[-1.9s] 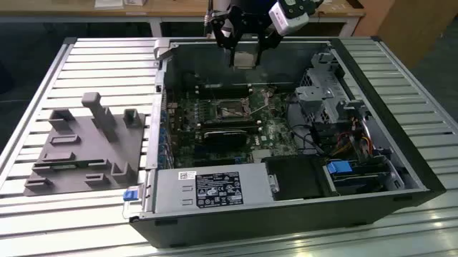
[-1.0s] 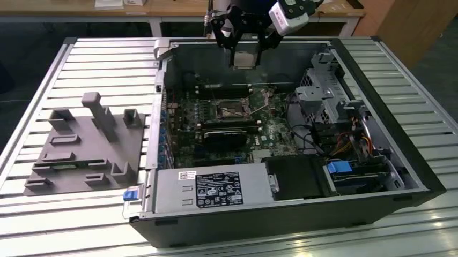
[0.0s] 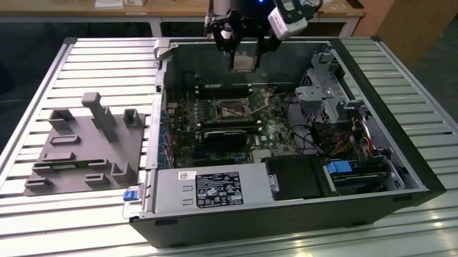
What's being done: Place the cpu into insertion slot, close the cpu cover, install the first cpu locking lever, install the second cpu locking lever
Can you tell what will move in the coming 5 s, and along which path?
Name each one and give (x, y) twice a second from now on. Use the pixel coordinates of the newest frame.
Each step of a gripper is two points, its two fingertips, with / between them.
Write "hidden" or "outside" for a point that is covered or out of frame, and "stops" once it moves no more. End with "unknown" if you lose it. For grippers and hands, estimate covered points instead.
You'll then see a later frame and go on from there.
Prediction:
silver CPU chip: (244, 64) (244, 67) (243, 70) (242, 73) (241, 76) (239, 78) (239, 80) (239, 82) (239, 83) stops
gripper: (253, 72)/(233, 72) (252, 75)/(233, 75) (252, 78)/(232, 78) (250, 81)/(230, 81) (248, 84)/(229, 83) (248, 86)/(229, 84) (249, 88)/(230, 85) (249, 89)/(231, 85) (249, 91)/(231, 86) (249, 93)/(232, 87) (249, 95)/(233, 88)

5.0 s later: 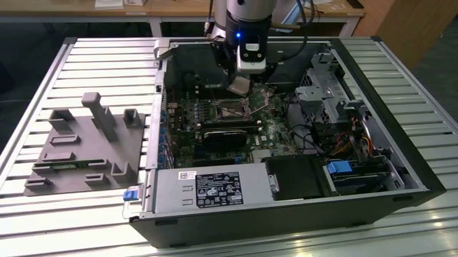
silver CPU chip: (239, 86) (239, 88) (239, 89) (239, 90) (240, 91) (240, 92) (241, 93) stops
gripper: (249, 95)/(233, 88) (249, 97)/(234, 88) (249, 98)/(235, 89) (249, 100)/(236, 90) (249, 101)/(237, 90) (249, 103)/(238, 91) (249, 104)/(239, 92) (248, 105)/(240, 93) stops

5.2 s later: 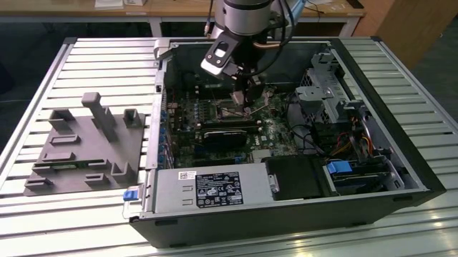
silver CPU chip: (242, 96) (239, 97) (237, 98) (236, 99) (235, 99) (234, 99) (234, 99) (233, 99) (233, 100) stops
gripper: (247, 109)/(240, 96) (244, 109)/(238, 97) (241, 109)/(235, 96) (240, 110)/(234, 97) (239, 111)/(234, 98) (238, 110)/(234, 97) (237, 110)/(233, 98) (236, 110)/(233, 98) (235, 110)/(232, 98) stops

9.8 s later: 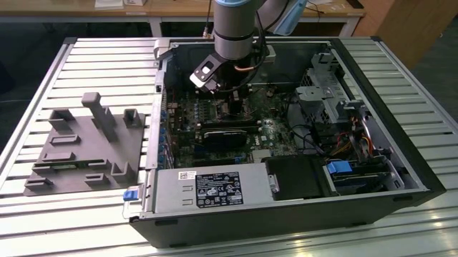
gripper: (232, 119)/(230, 105) (232, 118)/(230, 104) (233, 117)/(230, 103) (233, 117)/(230, 103) (232, 116)/(230, 104) (232, 113)/(231, 107) (231, 111)/(231, 109) (231, 110)/(231, 110) (231, 109)/(231, 109) (232, 105)/(232, 105) (232, 103)/(232, 103)

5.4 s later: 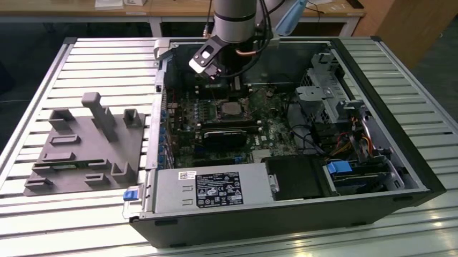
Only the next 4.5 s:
gripper: (233, 102)/(233, 102) (233, 100)/(233, 100) (233, 100)/(233, 100) (233, 100)/(233, 100) (233, 100)/(233, 100) (233, 98)/(233, 98) (234, 96)/(234, 96) (234, 94)/(234, 94) (235, 94)/(235, 94) (238, 94)/(238, 94)

